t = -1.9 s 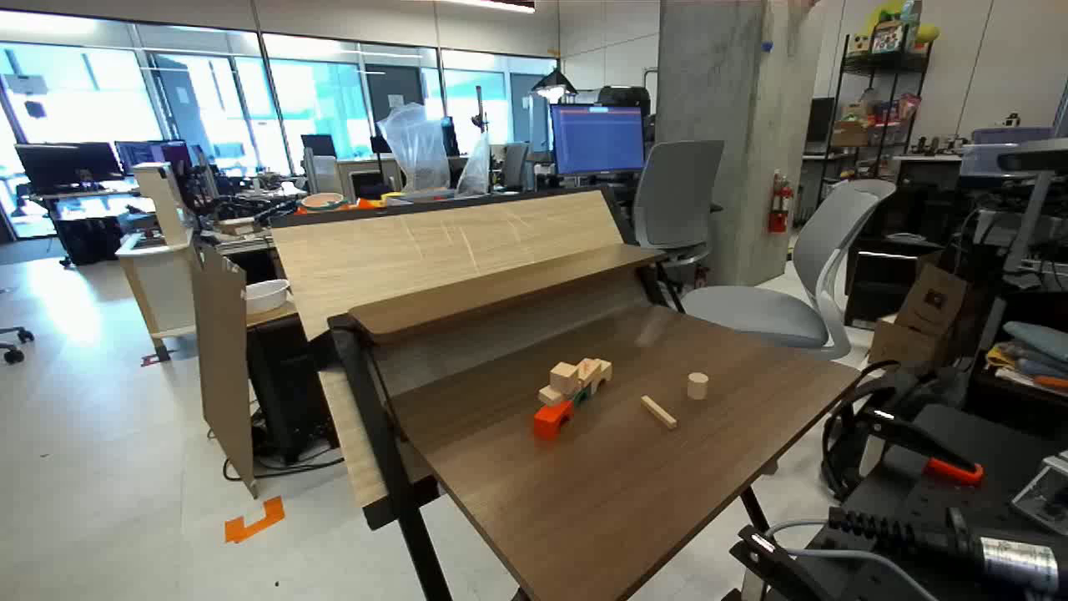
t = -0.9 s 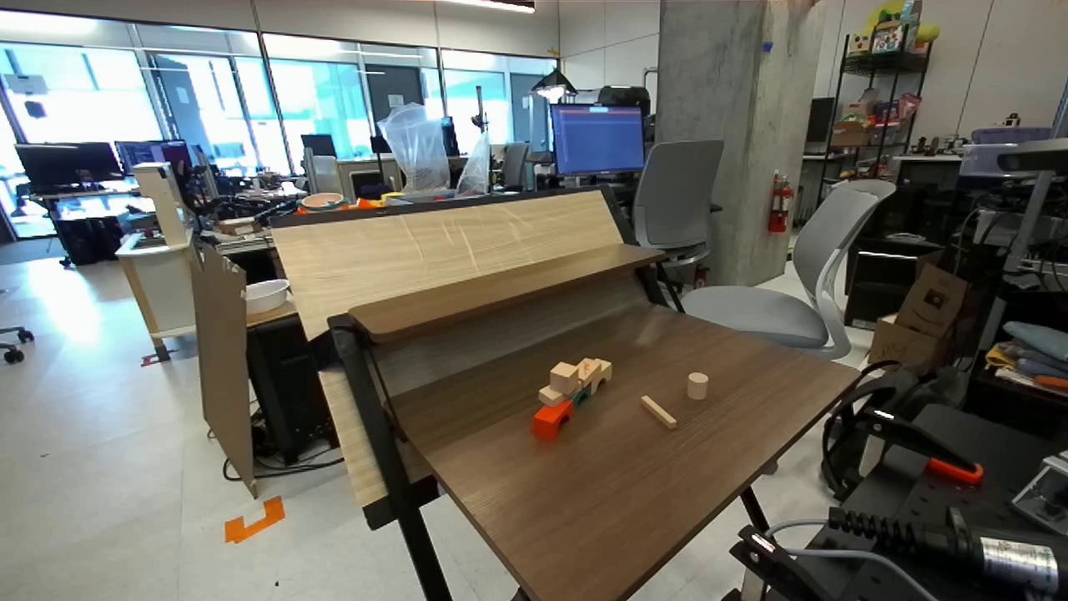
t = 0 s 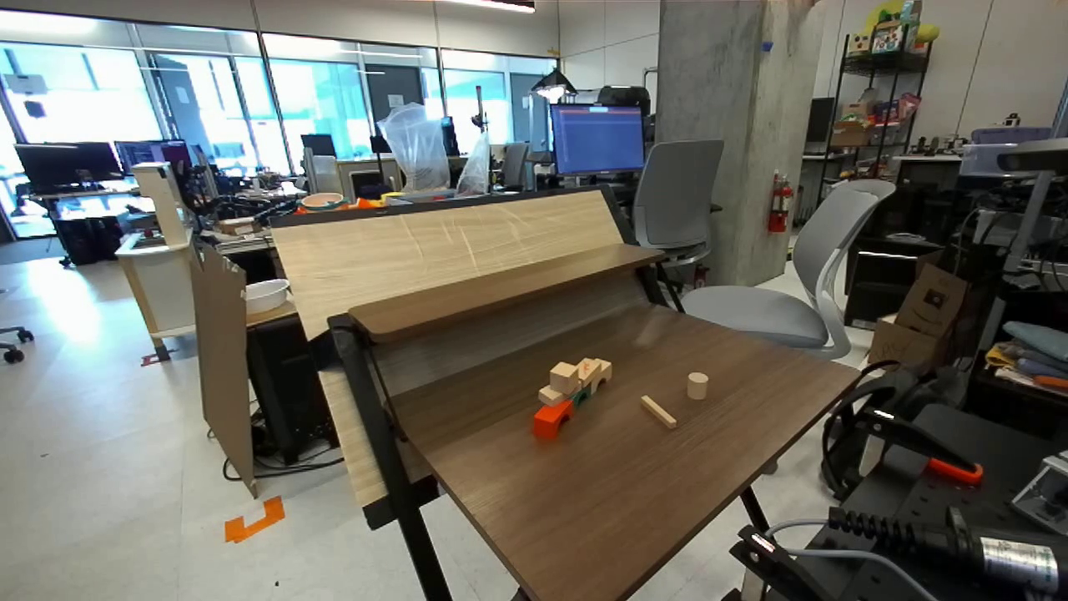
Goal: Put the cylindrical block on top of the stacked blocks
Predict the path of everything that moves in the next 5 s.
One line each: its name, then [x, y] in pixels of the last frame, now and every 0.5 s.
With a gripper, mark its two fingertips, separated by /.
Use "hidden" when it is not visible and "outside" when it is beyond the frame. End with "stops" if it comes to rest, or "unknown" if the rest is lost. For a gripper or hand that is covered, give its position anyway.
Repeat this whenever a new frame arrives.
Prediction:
wooden cylindrical block: [698, 386] [698, 386] [698, 386] [698, 386] [698, 386] [698, 386] [696, 385] [694, 385] [692, 384] [678, 379] [654, 364]
gripper: outside [904, 143]/[857, 139] [812, 271]/[750, 272] [764, 314]/[701, 310] [743, 344]/[681, 336] [738, 366]/[678, 355] [728, 380]/[669, 366] [722, 387]/[665, 374] [702, 389]/[674, 382] [691, 389]/[671, 384] [663, 369]/[643, 363]

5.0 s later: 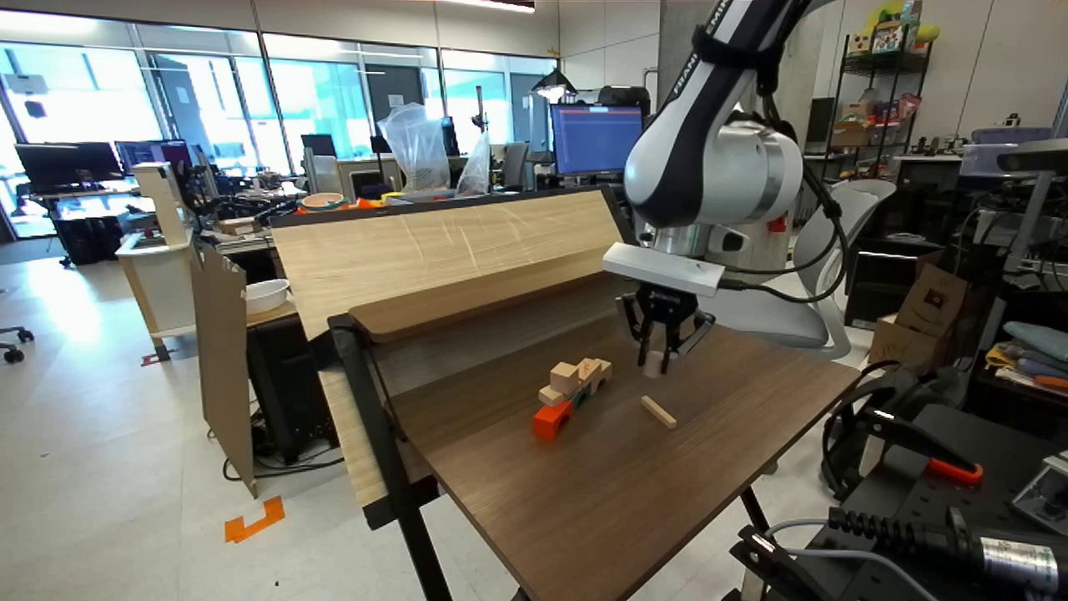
wooden cylindrical block: [654, 364] [628, 339] [612, 337] [603, 341] [597, 344] [592, 346] [591, 344] [591, 339] [591, 337] [587, 341] [581, 344]
gripper: [663, 369]/[643, 363] [636, 344]/[617, 337] [622, 343]/[603, 336] [612, 348]/[592, 341] [605, 350]/[585, 343] [602, 352]/[582, 345] [600, 352]/[580, 345] [601, 345]/[580, 338] [601, 340]/[581, 334] [596, 346]/[576, 340] [591, 350]/[570, 344]

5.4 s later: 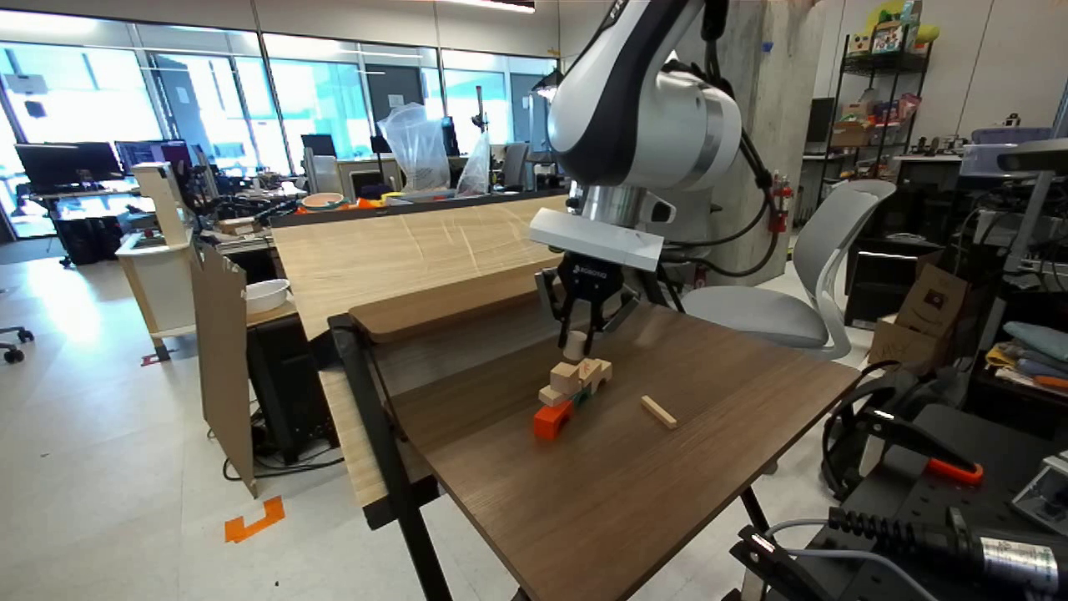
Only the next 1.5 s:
gripper: [585, 350]/[564, 345] [579, 355]/[558, 349] [583, 359]/[549, 350] [596, 349]/[536, 334]

